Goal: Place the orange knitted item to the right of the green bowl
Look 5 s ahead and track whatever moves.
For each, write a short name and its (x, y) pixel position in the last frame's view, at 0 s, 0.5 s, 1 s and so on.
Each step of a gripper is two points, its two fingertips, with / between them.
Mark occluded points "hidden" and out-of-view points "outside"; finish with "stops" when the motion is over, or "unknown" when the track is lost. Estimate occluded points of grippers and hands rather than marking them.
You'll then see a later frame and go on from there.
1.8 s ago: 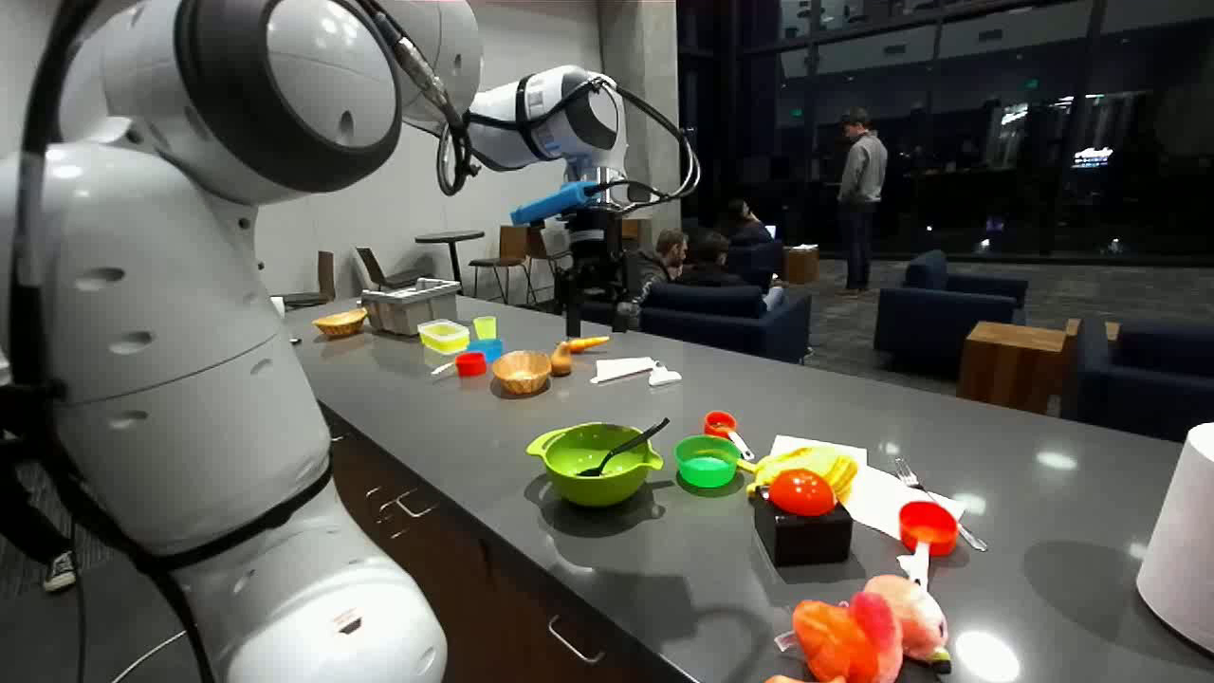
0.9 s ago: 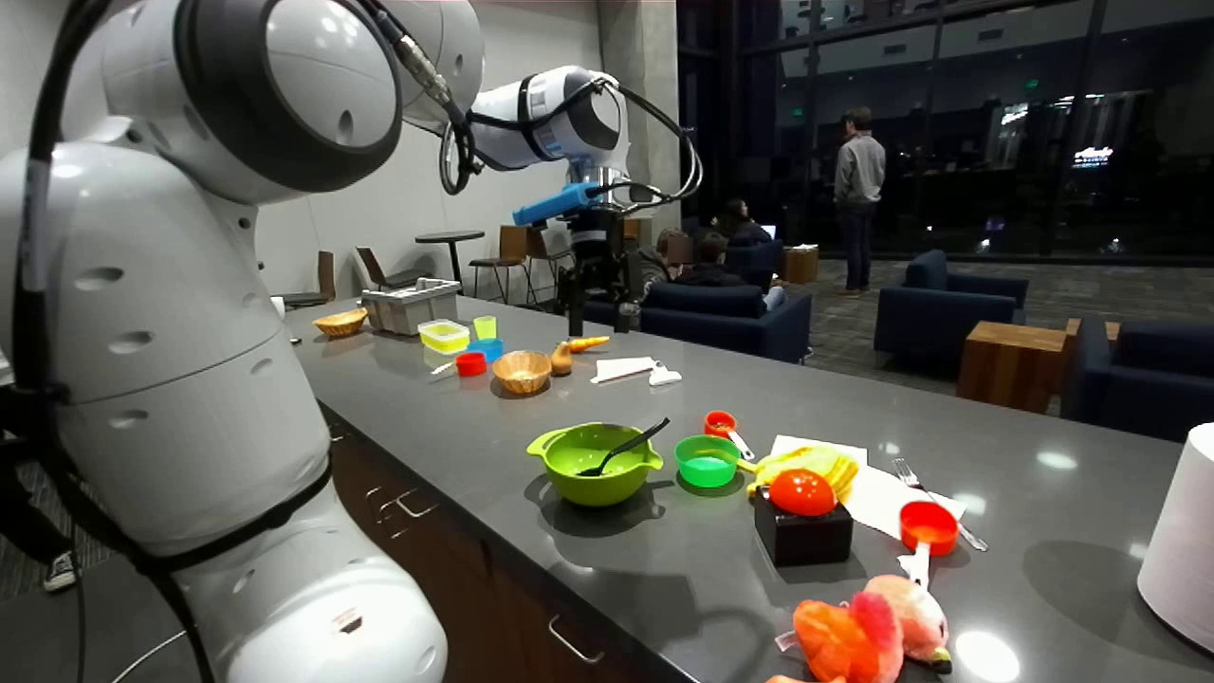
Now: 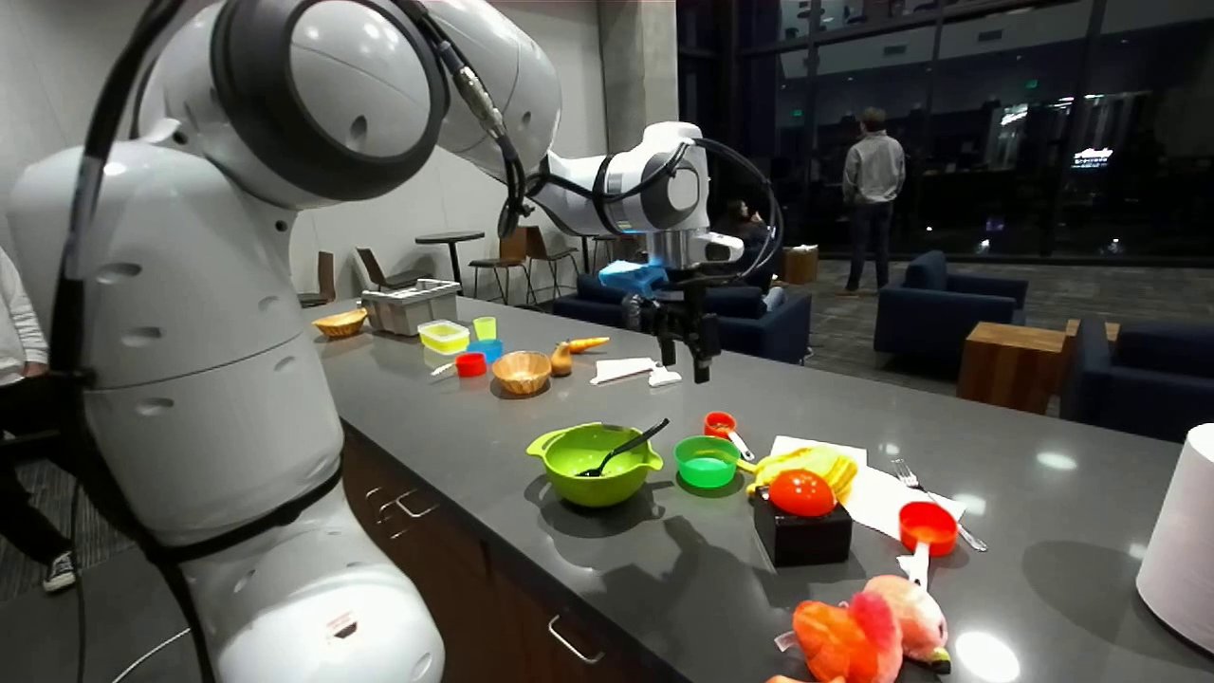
gripper: (701, 381)/(670, 365) (713, 386)/(683, 370) (728, 401)/(697, 384) (766, 427)/(731, 409) (789, 431)/(753, 413) (791, 440)/(755, 422) (794, 466)/(759, 444) (800, 479)/(765, 455) (796, 486)/(773, 469) (788, 468)/(785, 466) (788, 459)/(786, 458)

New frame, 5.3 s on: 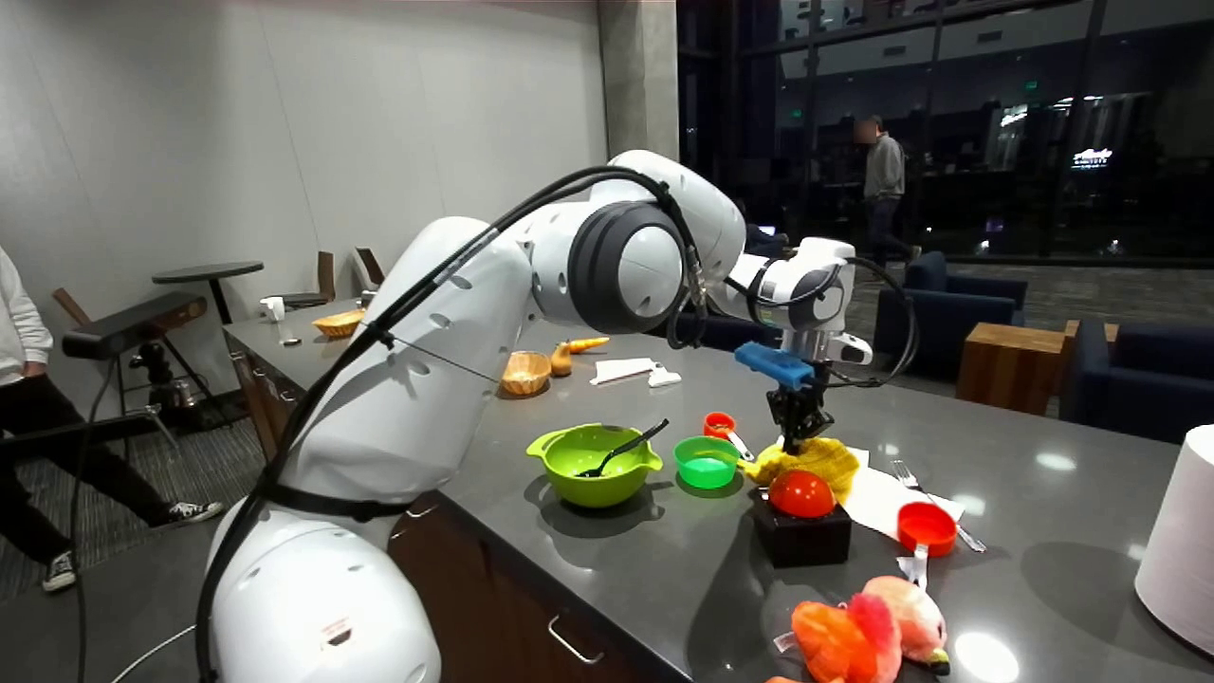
yellow-orange knitted cloth: (804, 467) (802, 442) (788, 416) (762, 410) (733, 415) (682, 498) (657, 537) (653, 546) stops
gripper: (790, 452)/(788, 451) (792, 406)/(790, 404) (777, 358)/(776, 357) (759, 318)/(758, 317) (721, 349)/(720, 348) (672, 429)/(672, 428) (643, 468)/(642, 466) (636, 480)/(633, 477) (657, 470)/(644, 454) (681, 475)/(678, 448) (684, 542)/(700, 512)

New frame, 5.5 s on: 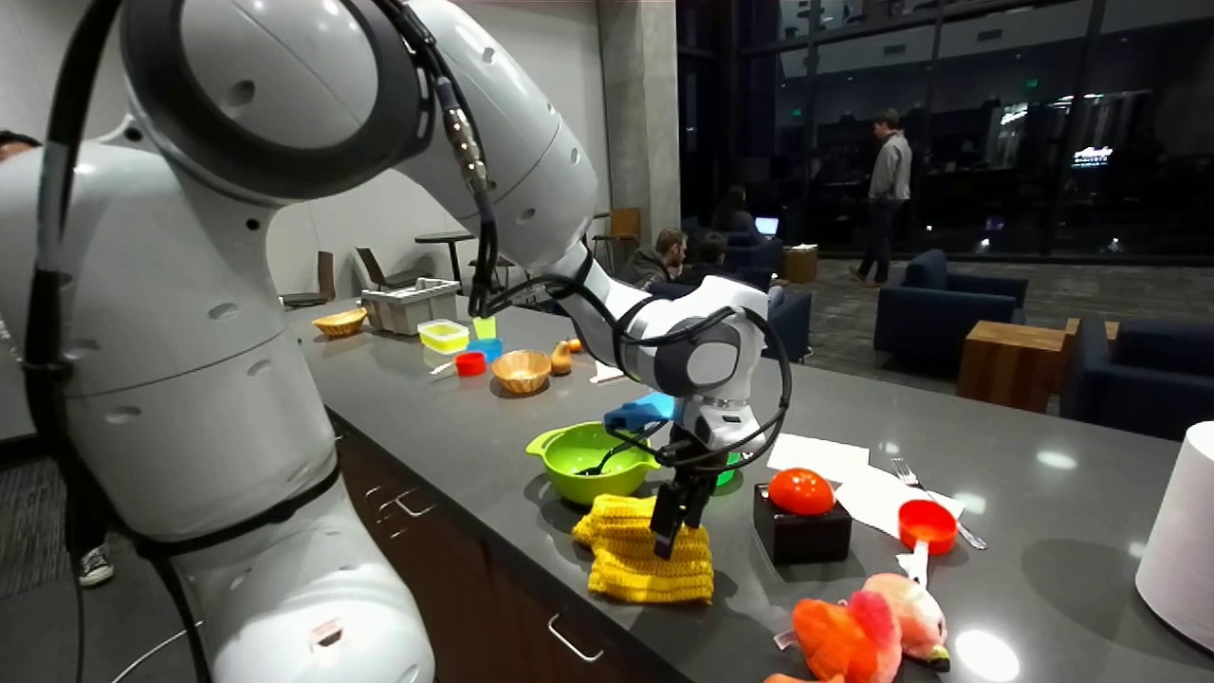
yellow-orange knitted cloth: (647, 550) (647, 550) (647, 550) (649, 549) (655, 548) (670, 541) (680, 541) (683, 557) (685, 567) stops
gripper: (664, 556)/(690, 527) (666, 571)/(692, 538) (679, 582)/(703, 544) (689, 584)/(705, 550) (709, 553)/(711, 545) (711, 495)/(711, 494) (708, 480)/(707, 479) (713, 491)/(708, 484) (707, 473)/(695, 452) (682, 486)/(674, 453) (667, 497)/(665, 481)

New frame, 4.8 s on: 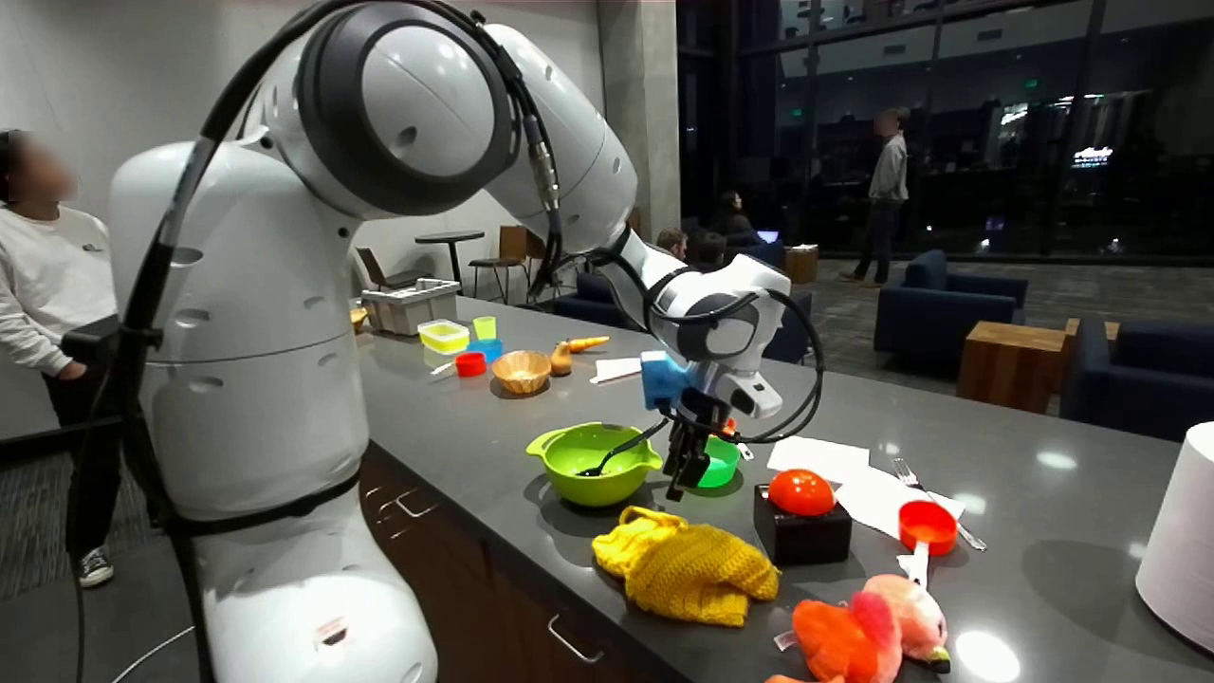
gripper: (673, 498)/(668, 474) (662, 508)/(662, 506) (663, 536)/(663, 536) (655, 540)/(655, 540) (659, 551)/(659, 550) (655, 547)/(654, 547) (646, 525)/(646, 525) (650, 520)/(647, 513) (695, 518)/(683, 499) (725, 509)/(710, 486) (739, 543)/(727, 514)

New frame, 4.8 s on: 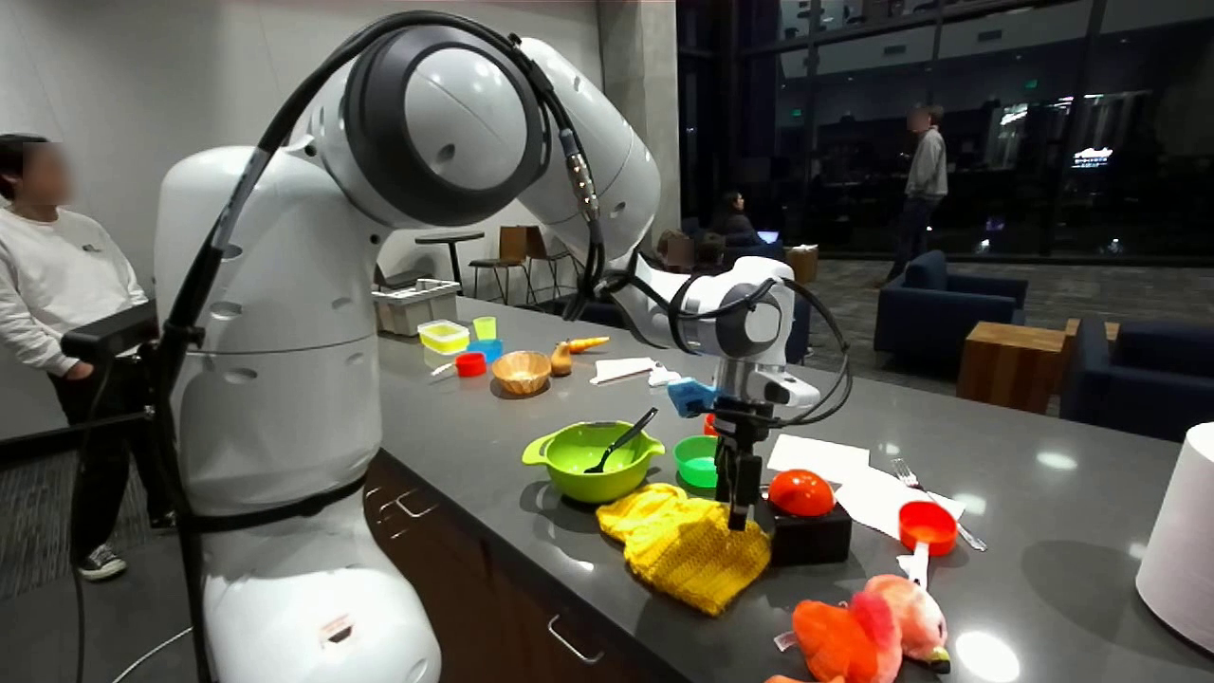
gripper: (736, 528)/(722, 501) (739, 560)/(729, 528) (726, 573)/(722, 535) (728, 582)/(722, 541) (734, 583)/(725, 544) (737, 568)/(732, 552) (744, 567)/(742, 564) (746, 574)/(740, 563) (753, 564)/(737, 534) (733, 592)/(723, 551) (714, 600)/(711, 555)

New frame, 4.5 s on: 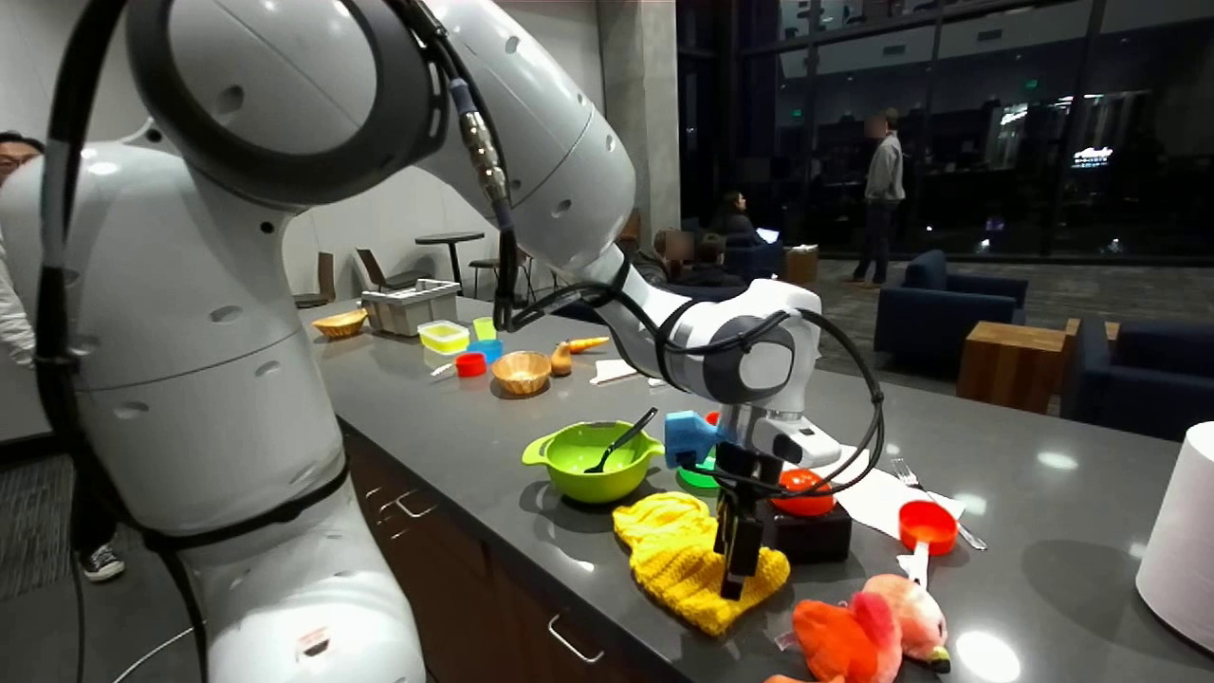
yellow-orange knitted cloth: (698, 562) (698, 562) (698, 562) (698, 561) (698, 557) (702, 553) (700, 540) (685, 516) (659, 513) (651, 517) (647, 520)
gripper: (731, 594)/(722, 553) (714, 601)/(710, 555) (709, 615)/(707, 567) (709, 618)/(708, 576) (712, 600)/(711, 585) (726, 591)/(725, 587) (723, 548)/(721, 546) (685, 493)/(683, 492) (654, 479)/(652, 479) (644, 483)/(642, 482) (637, 488)/(635, 486)

